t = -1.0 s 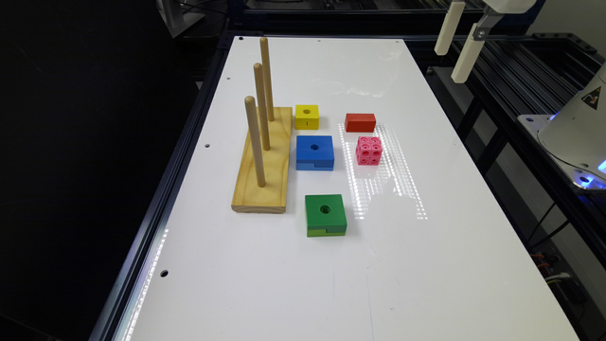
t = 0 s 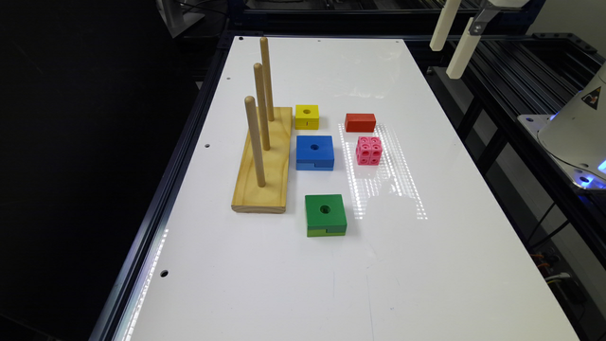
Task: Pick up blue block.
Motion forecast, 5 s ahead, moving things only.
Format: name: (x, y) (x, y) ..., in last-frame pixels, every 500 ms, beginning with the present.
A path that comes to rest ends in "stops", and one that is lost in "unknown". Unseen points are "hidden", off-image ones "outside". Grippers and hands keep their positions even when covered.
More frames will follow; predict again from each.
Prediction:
gripper: (438, 40) (425, 38) (399, 41) (393, 40) (381, 37) (358, 40) (337, 41) (325, 48) (321, 73) (319, 77) (316, 94)

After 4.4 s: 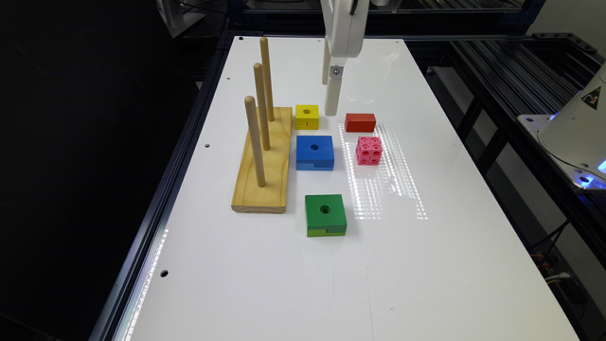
blue block with hole: (315, 152) (315, 152) (315, 152) (315, 152) (315, 152) (315, 152) (315, 153) (315, 154) (316, 151) (317, 132) (318, 114)
gripper: (319, 76) (317, 89) (315, 98) (312, 116) (311, 128) (307, 126) (292, 129) (292, 142) (292, 142) (292, 129) (294, 100)

